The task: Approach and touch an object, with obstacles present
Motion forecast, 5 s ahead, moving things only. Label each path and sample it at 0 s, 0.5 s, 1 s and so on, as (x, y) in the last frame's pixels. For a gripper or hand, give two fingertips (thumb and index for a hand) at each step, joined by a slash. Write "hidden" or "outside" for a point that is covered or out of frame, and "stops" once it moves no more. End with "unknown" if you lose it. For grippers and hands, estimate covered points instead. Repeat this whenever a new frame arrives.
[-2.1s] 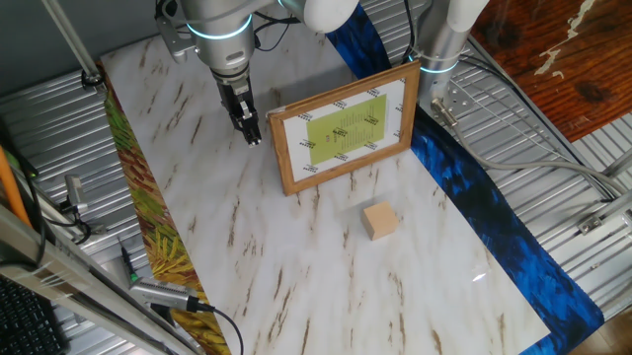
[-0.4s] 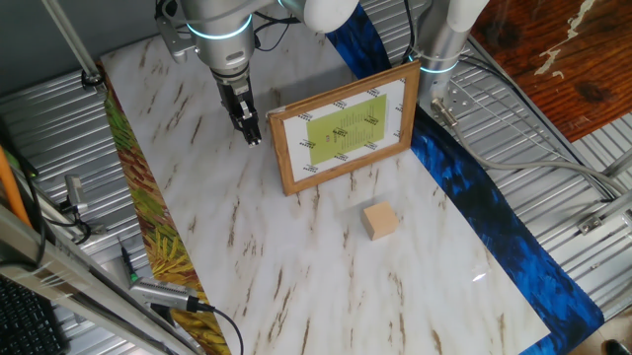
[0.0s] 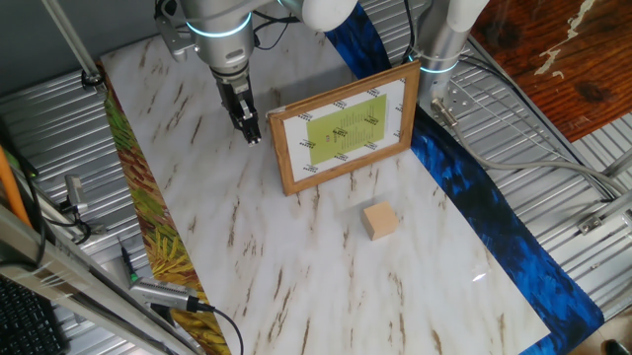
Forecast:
gripper: (252, 144)/(234, 112) (249, 139)/(238, 121) (244, 132)/(243, 131) stops

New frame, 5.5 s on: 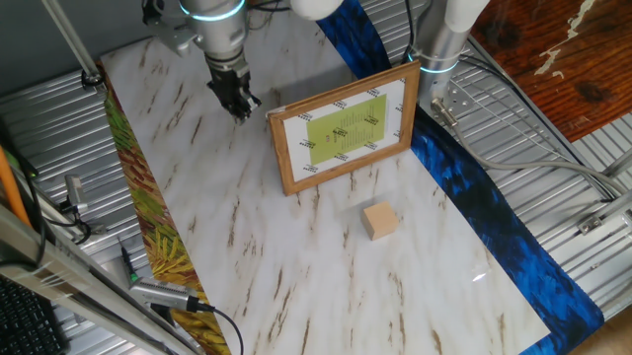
human hand: outside outside outside outside (592, 124)/(584, 116) (572, 127)/(566, 119) (566, 128)/(562, 119) outside outside outside outside
gripper: (238, 120)/(238, 120) (234, 109)/(234, 109) (235, 103)/(235, 103) (235, 103)/(235, 103) (240, 102)/(240, 102) (264, 95)/(264, 95) (280, 94)/(280, 94) (282, 98)/(282, 98) (283, 95)/(283, 95) (282, 91)/(282, 91) (281, 87)/(281, 87)

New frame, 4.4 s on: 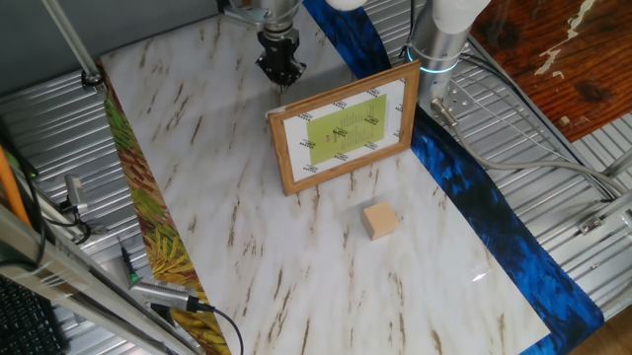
gripper: (282, 93)/(282, 93) (281, 87)/(281, 87) (281, 87)/(281, 87) (281, 87)/(281, 87) (281, 87)/(281, 87) (281, 87)/(281, 87) (280, 87)/(280, 87) (259, 95)/(259, 95) (226, 111)/(226, 111) (212, 132)/(212, 132) (213, 131)/(213, 131)

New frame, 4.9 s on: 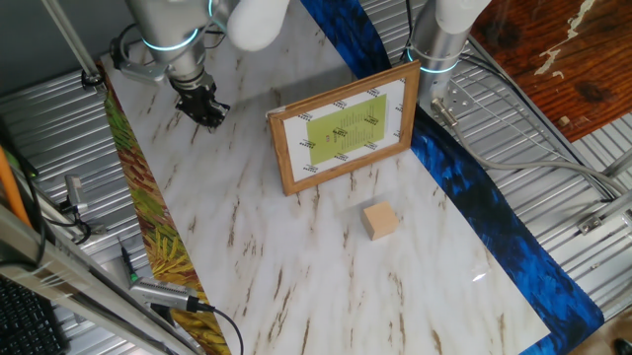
gripper: (212, 132)/(212, 132) (213, 132)/(213, 132) (213, 131)/(213, 131) (212, 132)/(212, 132) (193, 157)/(193, 157) (196, 186)/(196, 186) (197, 187)/(197, 187) (197, 186)/(197, 186) (203, 201)/(203, 201) (231, 219)/(231, 219) (248, 221)/(248, 221)

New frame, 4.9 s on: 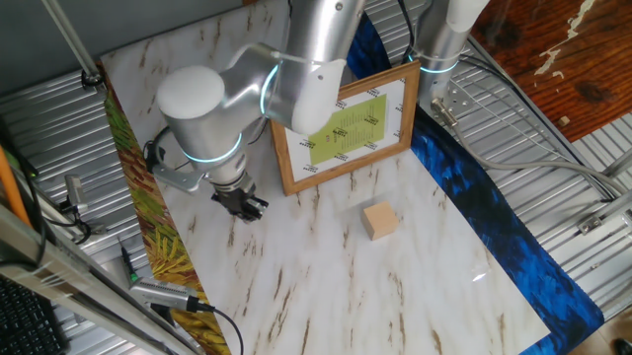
gripper: (248, 221)/(248, 221) (247, 222)/(247, 222) (256, 227)/(256, 227) (296, 234)/(296, 234) (311, 234)/(311, 234) (310, 235)/(310, 235) (323, 237)/(323, 237) (343, 231)/(343, 231) (356, 230)/(356, 230) (365, 233)/(365, 233) (369, 233)/(369, 233)

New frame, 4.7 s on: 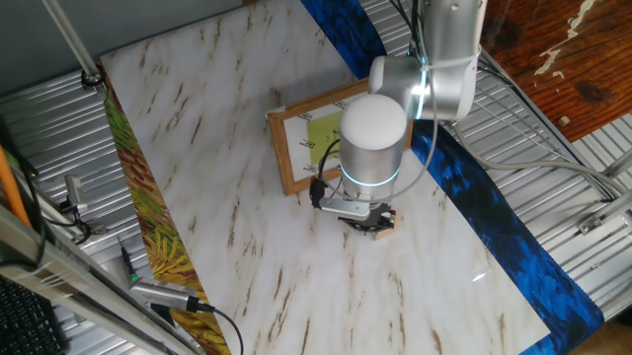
gripper: (366, 233)/(366, 233) (369, 233)/(369, 233) (369, 233)/(369, 233) (369, 234)/(369, 234) (369, 233)/(369, 233) (369, 234)/(369, 234) (364, 235)/(364, 235) (323, 234)/(323, 234) (296, 227)/(296, 227) (297, 227)/(297, 227) (279, 222)/(279, 222)

